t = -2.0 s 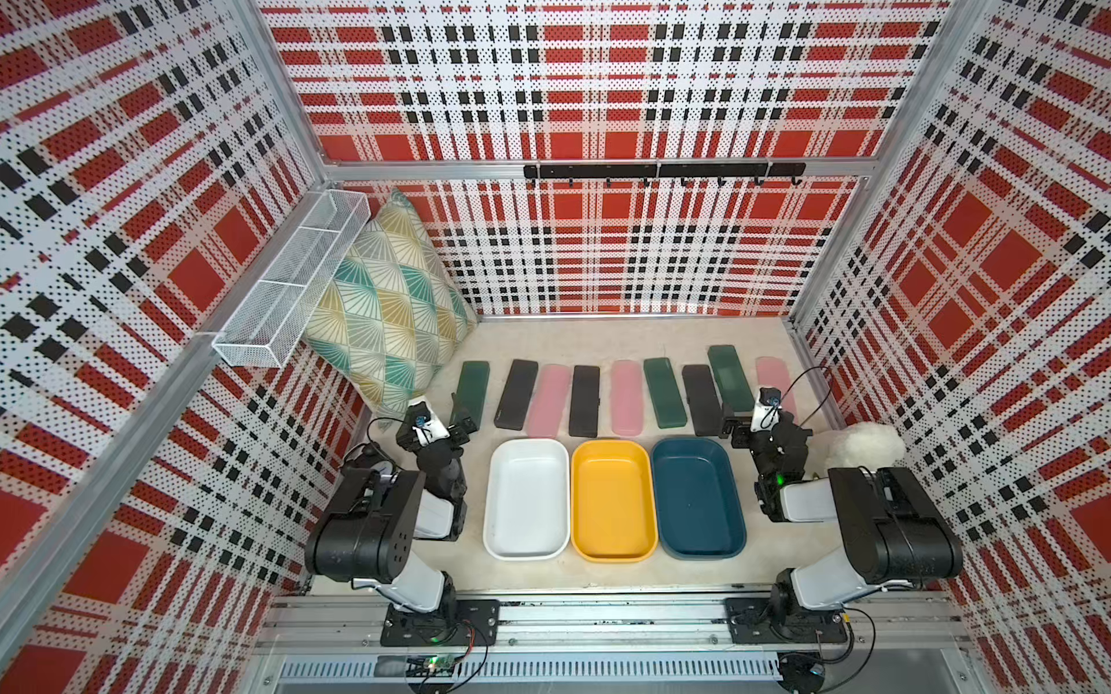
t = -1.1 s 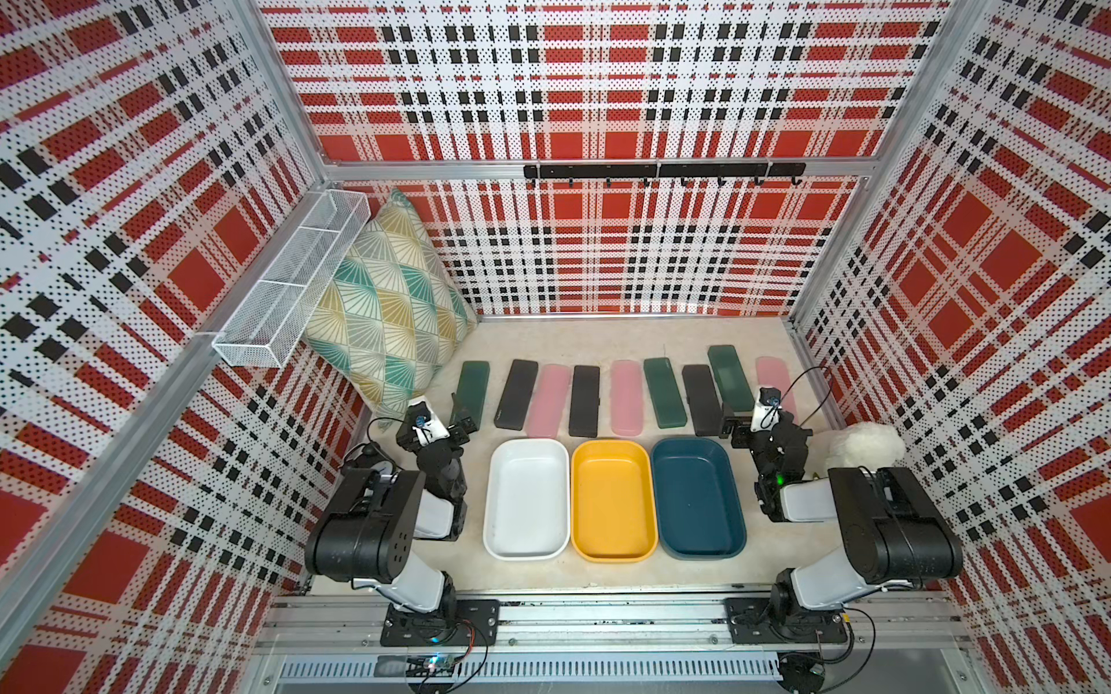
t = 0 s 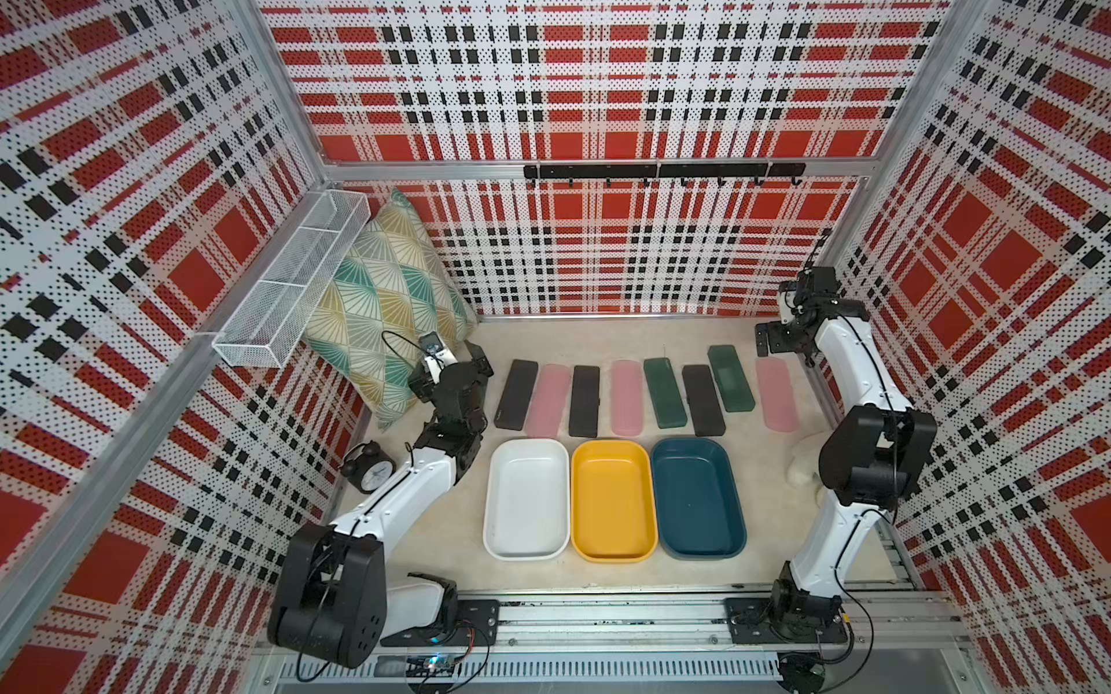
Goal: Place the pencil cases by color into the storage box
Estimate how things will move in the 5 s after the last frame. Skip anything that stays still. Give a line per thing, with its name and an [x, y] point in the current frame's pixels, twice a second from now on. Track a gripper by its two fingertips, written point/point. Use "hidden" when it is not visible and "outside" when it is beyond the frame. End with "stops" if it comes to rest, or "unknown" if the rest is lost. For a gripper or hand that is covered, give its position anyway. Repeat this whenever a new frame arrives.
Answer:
pink pencil case: [776, 394] [776, 394] [776, 394] [776, 394] [776, 394] [776, 394] [776, 394] [779, 383] [766, 368] [732, 398] [698, 435]
robot's left gripper: [423, 364]/[467, 344] [448, 375]/[492, 360] [457, 375]/[500, 362] [460, 374]/[503, 361] [460, 374]/[503, 361] [461, 374]/[504, 361] [463, 374]/[506, 361] [461, 371]/[504, 358] [447, 372]/[491, 357] stops
robot's right gripper: [758, 345]/[802, 341] [754, 364]/[794, 362] [761, 370]/[800, 371] [755, 381]/[793, 383] [756, 385]/[794, 387] [759, 385]/[790, 386] [759, 384]/[790, 386] [766, 363]/[799, 365] [747, 346]/[782, 346] [710, 386]/[747, 385] [677, 423]/[714, 419]

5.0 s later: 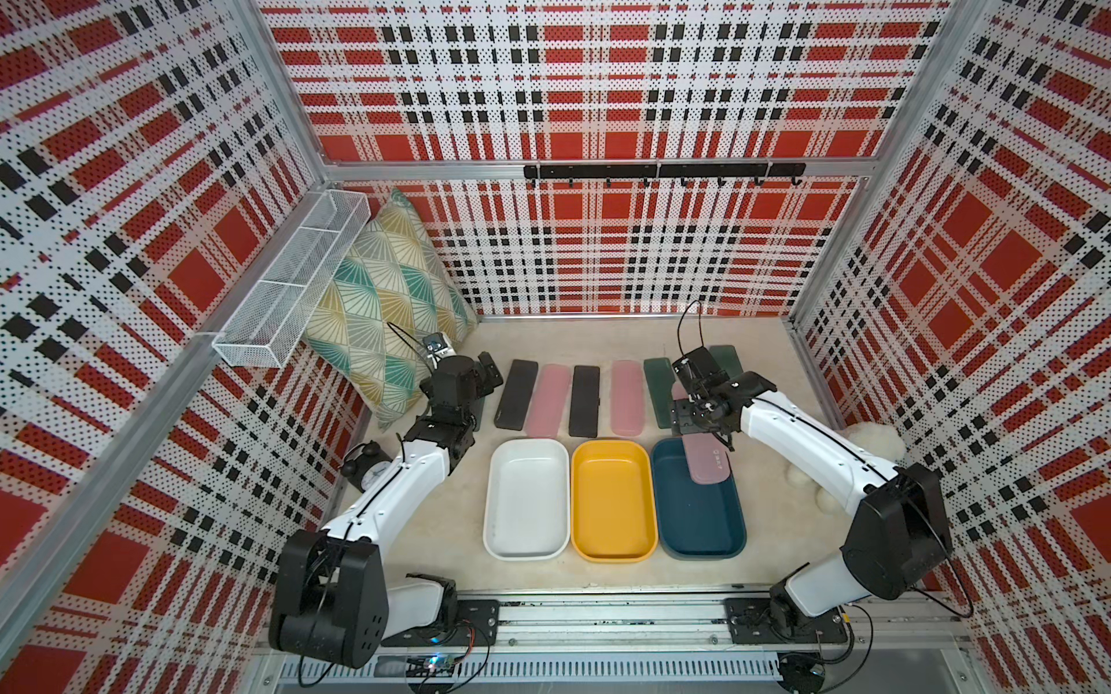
pink pencil case: [698, 432] [700, 475] [705, 491] [702, 495] stops
robot's left gripper: [444, 373]/[486, 355] [443, 375]/[485, 357] [443, 376]/[485, 358] [444, 377]/[486, 359] [444, 377]/[486, 359] [443, 379]/[484, 361] [443, 384]/[484, 367] [434, 383]/[475, 365] [443, 376]/[478, 366] [453, 379]/[485, 376] [454, 390]/[487, 390]
robot's right gripper: [678, 420]/[715, 416] [677, 459]/[715, 457] [684, 474]/[722, 473] [683, 481]/[720, 480] [680, 488]/[716, 487] [675, 490]/[712, 488] [668, 489]/[711, 486] [668, 480]/[712, 476] [665, 469]/[712, 464] stops

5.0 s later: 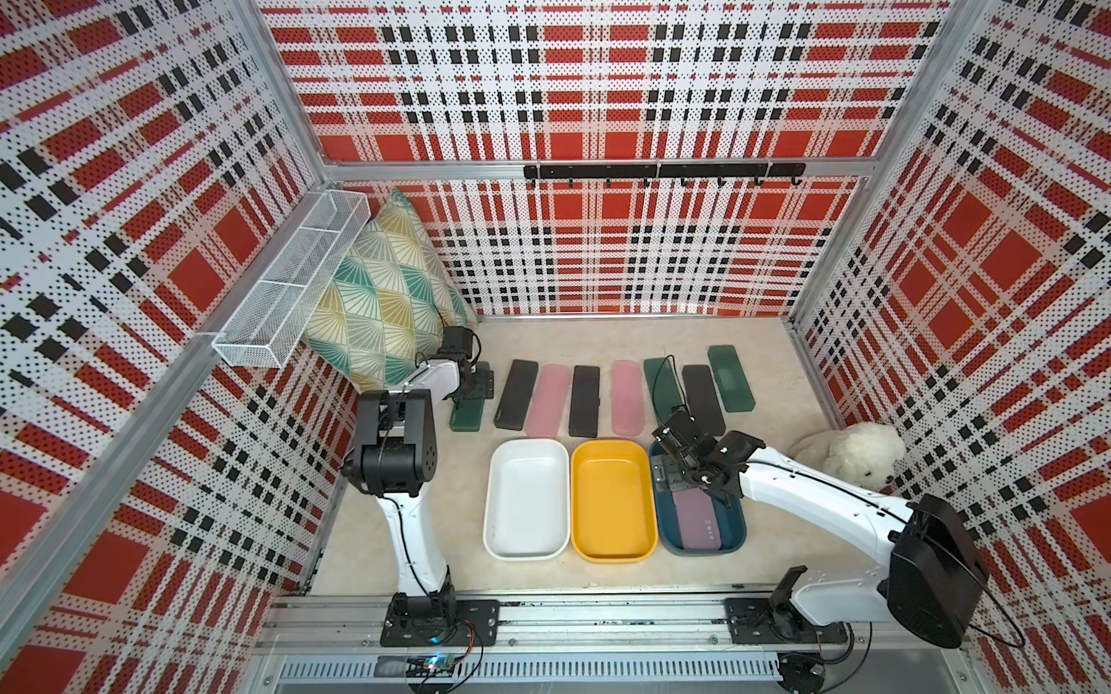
green pencil case: [469, 396] [469, 396] [469, 396] [476, 390] [490, 377] [519, 405] [533, 441] [538, 474] [537, 498] stops
robot's left gripper: [454, 390]/[487, 390] [454, 396]/[488, 396] [457, 397]/[486, 397] [468, 391]/[497, 391] [475, 376]/[506, 373] [500, 406]/[534, 405] [518, 444]/[552, 443] [525, 476]/[561, 474] [521, 500]/[556, 497] stops

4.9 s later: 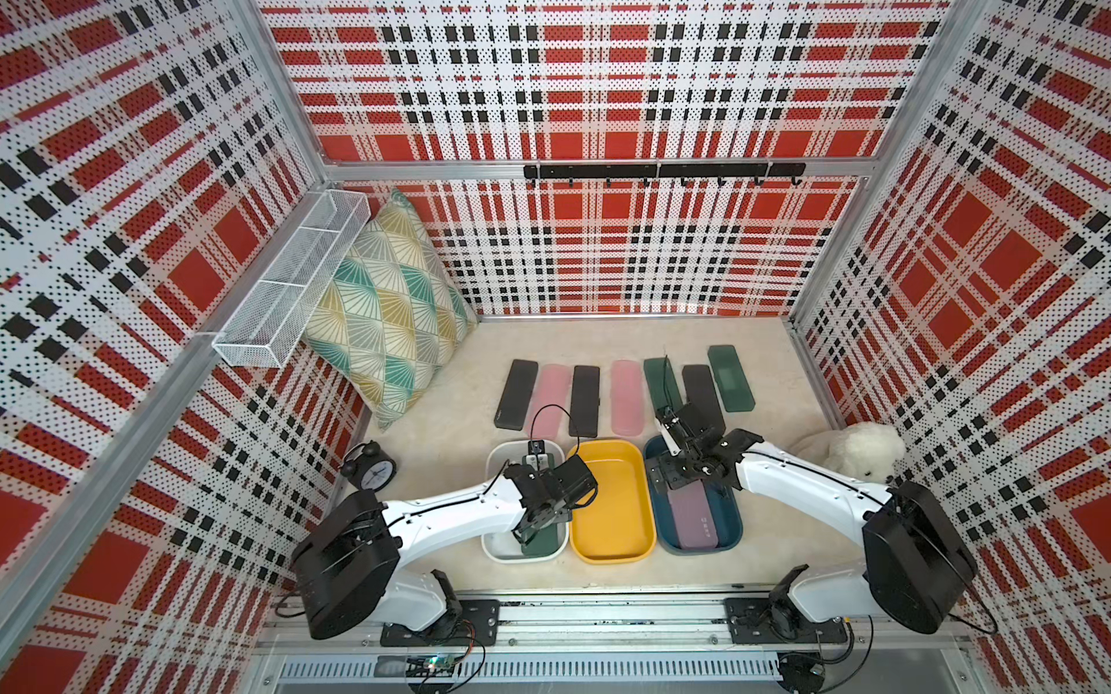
robot's left gripper: [523, 505]/[558, 502] [525, 507]/[559, 505] [524, 507]/[559, 504] [524, 506]/[559, 503] [522, 505]/[558, 501] [520, 509]/[556, 502] [519, 513]/[553, 505] [517, 516]/[554, 507] [519, 512]/[558, 504] [519, 493]/[559, 486] [486, 465]/[525, 449]

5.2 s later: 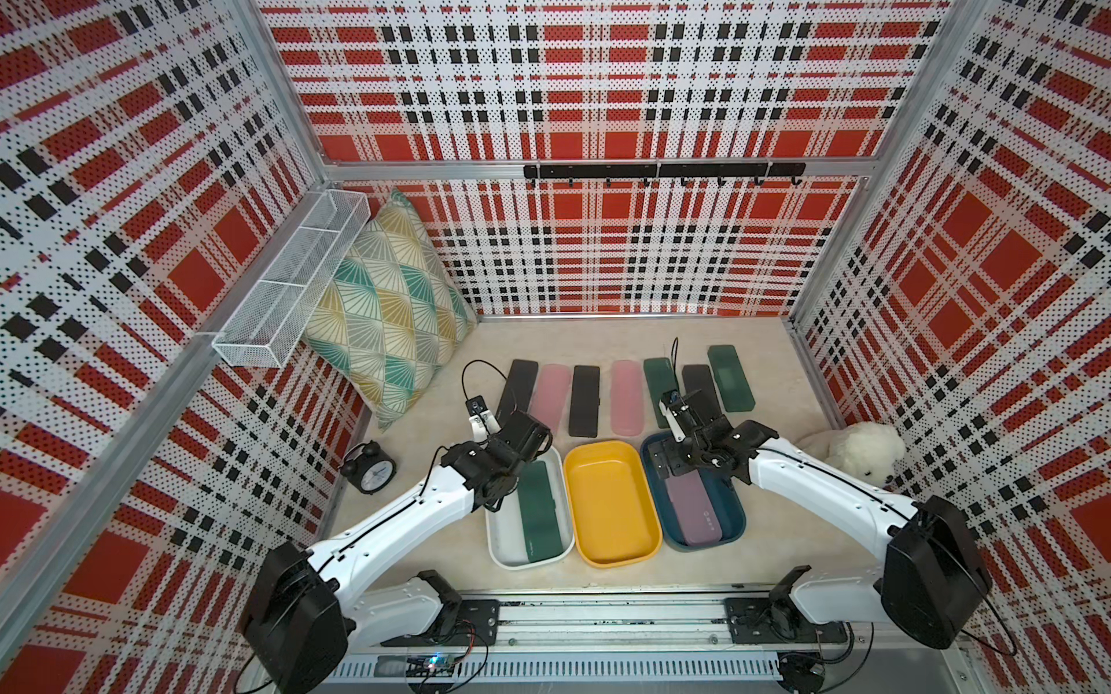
green pencil case: [731, 378] hidden [731, 378] [731, 378] [731, 378] [731, 378] [732, 379] [734, 380] [741, 387] [753, 378] [717, 391]
robot's left gripper: [478, 456]/[516, 439] [477, 428]/[515, 413] [481, 413]/[518, 400] [484, 410]/[521, 398] [484, 409]/[521, 397] [485, 406]/[522, 394] [485, 407]/[522, 395] [486, 407]/[522, 395] [486, 405]/[522, 393] [483, 406]/[519, 392] [476, 409]/[511, 394]
robot's right gripper: [654, 457]/[694, 442] [681, 400]/[724, 394] [705, 380]/[744, 378] [714, 361]/[751, 361] [711, 357]/[745, 357] [712, 365]/[745, 367] [715, 370]/[746, 372] [718, 373]/[745, 374] [726, 380]/[754, 381] [733, 370]/[764, 371] [695, 378]/[727, 376]

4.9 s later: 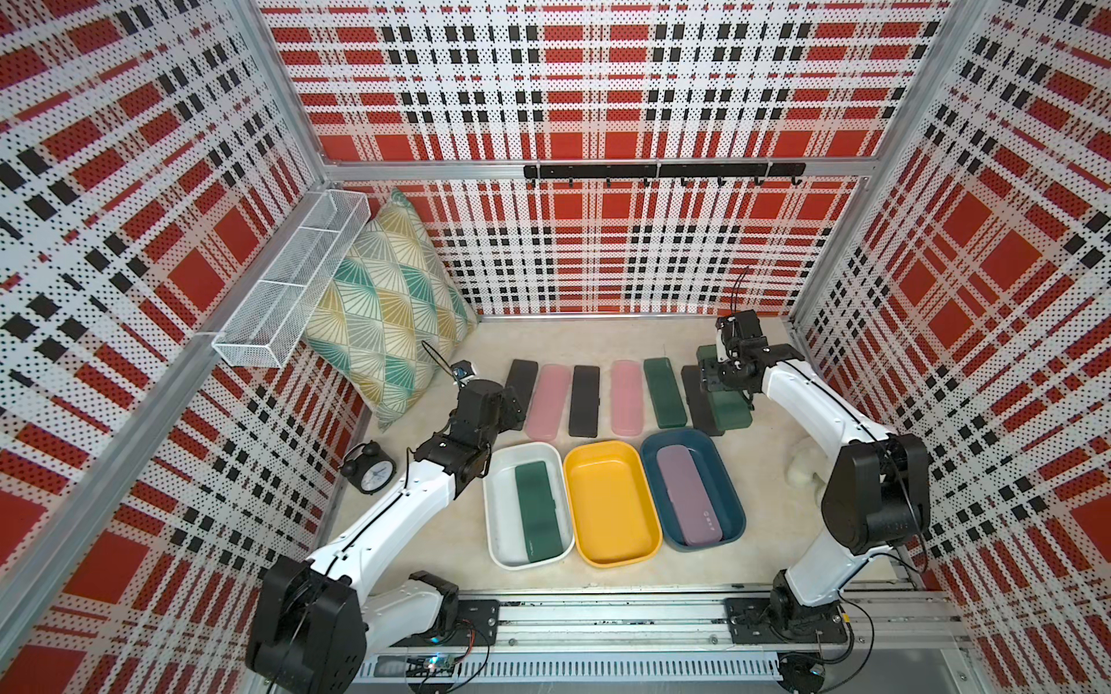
green pencil case: [724, 387] [687, 406] [651, 427] [611, 452] [574, 468] [547, 481] [530, 493] [523, 504] [521, 511] stops
robot's left gripper: [477, 408]/[513, 394] [472, 411]/[507, 396] [465, 412]/[499, 394] [453, 413]/[486, 392] [452, 413]/[484, 391] [447, 414]/[479, 391] [427, 409]/[459, 382] [404, 413]/[433, 382] stops
robot's right gripper: [703, 378]/[735, 376] [664, 395]/[697, 389] [625, 418]/[658, 409] [585, 444]/[619, 436] [544, 457]/[578, 448] [512, 474]/[546, 464] [503, 485]/[537, 476] [498, 492]/[532, 485] stops

